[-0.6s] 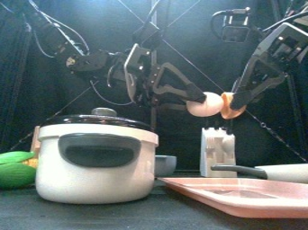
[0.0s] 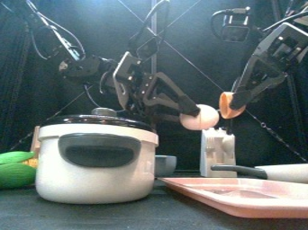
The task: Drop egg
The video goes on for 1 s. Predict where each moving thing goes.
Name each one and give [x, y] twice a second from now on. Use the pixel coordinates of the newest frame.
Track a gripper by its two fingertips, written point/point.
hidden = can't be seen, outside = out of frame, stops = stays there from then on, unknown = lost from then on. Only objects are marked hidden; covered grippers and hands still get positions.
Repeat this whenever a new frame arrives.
pale toy egg: [199, 117] [199, 151] [193, 170]
robot's left gripper: [191, 110]/[193, 98] [192, 139]/[194, 132] [191, 144]/[195, 137]

